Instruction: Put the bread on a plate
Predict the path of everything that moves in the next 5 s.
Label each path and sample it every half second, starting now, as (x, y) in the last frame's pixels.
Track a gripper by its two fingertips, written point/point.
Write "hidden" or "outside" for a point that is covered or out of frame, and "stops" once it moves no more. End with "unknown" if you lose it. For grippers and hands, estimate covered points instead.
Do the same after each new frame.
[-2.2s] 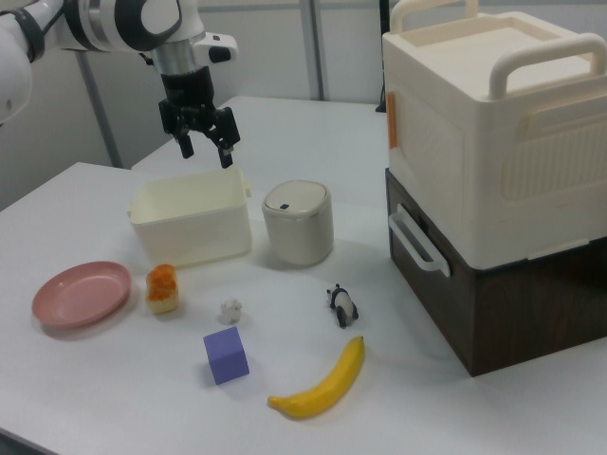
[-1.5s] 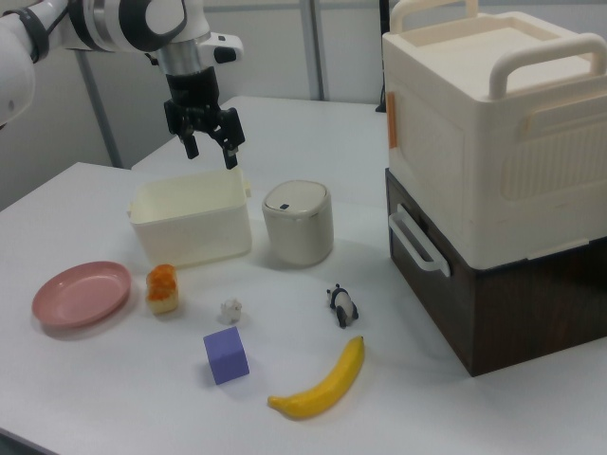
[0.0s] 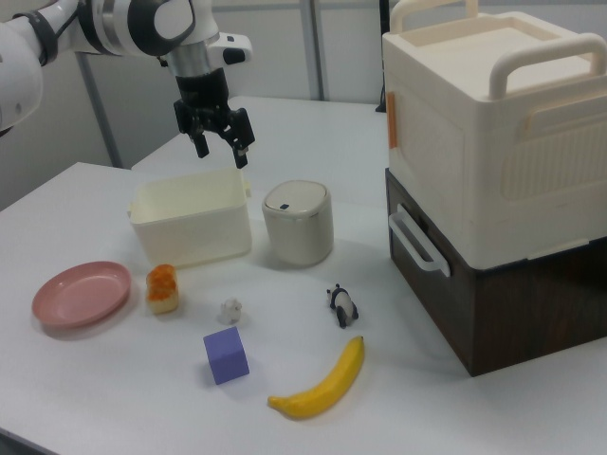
golden bread roll: (162, 289) (162, 289) (162, 289) (162, 289) (162, 289) (162, 289) (162, 289) (162, 289) (155, 283) (142, 272) (123, 274)
gripper: (241, 166)/(206, 157) (241, 166)/(206, 157) (233, 185)/(197, 177) (198, 204)/(157, 208) (170, 256)/(128, 268) (174, 263)/(134, 274) (176, 274)/(136, 286) (176, 278)/(136, 290) (171, 287)/(154, 292) (163, 271)/(150, 275) (115, 262)/(101, 267)

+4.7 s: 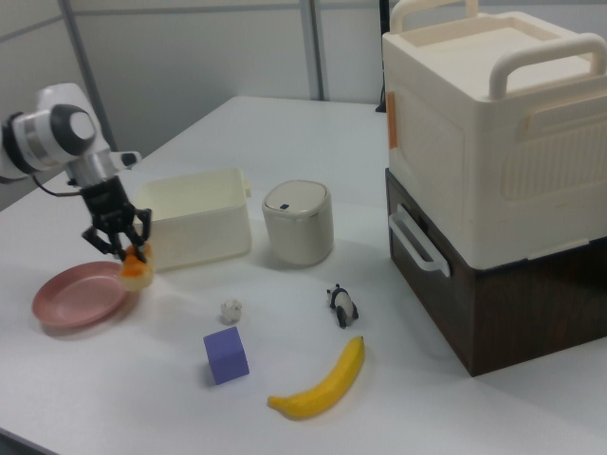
golden bread roll: (137, 267) (114, 278) (92, 288) (74, 297) stops
gripper: (143, 264)/(130, 269) (99, 266)/(85, 272) (91, 278)/(67, 288) (101, 260)/(59, 276) (140, 223)/(98, 237) (159, 214)/(117, 224) (223, 184)/(182, 182) (231, 166)/(193, 160) (241, 157)/(203, 151) (242, 156)/(206, 149) (242, 167)/(207, 159)

